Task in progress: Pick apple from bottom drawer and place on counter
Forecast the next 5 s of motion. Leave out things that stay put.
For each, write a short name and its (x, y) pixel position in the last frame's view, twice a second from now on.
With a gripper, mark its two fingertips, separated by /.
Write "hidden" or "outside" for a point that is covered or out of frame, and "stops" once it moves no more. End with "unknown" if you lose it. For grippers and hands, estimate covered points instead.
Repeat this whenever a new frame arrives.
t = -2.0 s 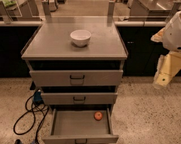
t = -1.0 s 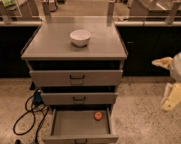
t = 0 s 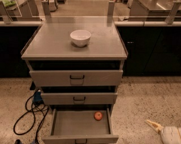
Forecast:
robot gripper: (153, 143)/(145, 121) (148, 143)/(141, 127) (146, 143)/(138, 131) (132, 143)/(123, 120) (118, 141)/(108, 109) (110, 140)/(100, 109) (103, 139)/(93, 108) (102, 142)/(92, 111) (102, 143)/(93, 112) (102, 143)/(95, 113) (104, 143)/(99, 117)

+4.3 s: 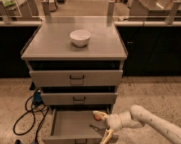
robot gripper: (101, 143)/(94, 112) (103, 143)/(98, 115) (106, 143)/(101, 119) (110, 143)/(110, 121) (117, 143)/(127, 122) (118, 143)/(127, 121) (115, 141)/(120, 114) (109, 135)/(112, 108) (107, 135)/(108, 109) (103, 127)/(102, 102) (102, 121)/(102, 97)

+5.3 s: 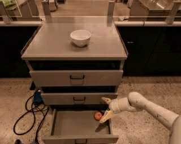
robot gripper: (101, 122)/(102, 98) (101, 123)/(104, 99) (98, 124)/(102, 102) (95, 124)/(98, 104) (93, 126)/(98, 107) (92, 127)/(98, 109) (90, 127)/(98, 110) (90, 126)/(99, 110) (88, 125)/(100, 109) (89, 125)/(101, 110) (90, 122)/(101, 109)

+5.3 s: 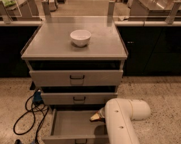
red apple: (99, 116) (99, 116) (99, 116) (99, 116) (100, 116) (102, 116) (106, 114) (121, 116) (132, 123) (134, 128) (131, 116)
robot gripper: (91, 119)/(102, 108) (91, 119)/(102, 109) (93, 117)/(101, 111) (94, 116)/(101, 111) (95, 117)/(103, 112) (98, 117)/(105, 111) (101, 115)/(109, 108) (114, 117)/(126, 111) (124, 124)/(139, 119) (126, 129)/(142, 123) (123, 117)/(139, 111)

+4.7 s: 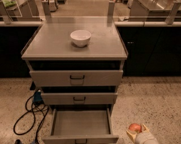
red apple: (135, 129) (129, 109) (123, 89) (114, 76) (115, 76) (126, 65) (131, 47) (126, 30) (113, 20) (102, 29) (101, 34)
robot gripper: (127, 130)/(143, 124) (120, 110)/(137, 104) (114, 90)/(131, 83) (104, 77)/(122, 68) (105, 76)/(123, 68) (116, 65)/(135, 58) (120, 47)/(139, 39) (116, 31)/(134, 22) (104, 22)/(119, 12) (94, 31)/(107, 21) (94, 37)/(106, 26)

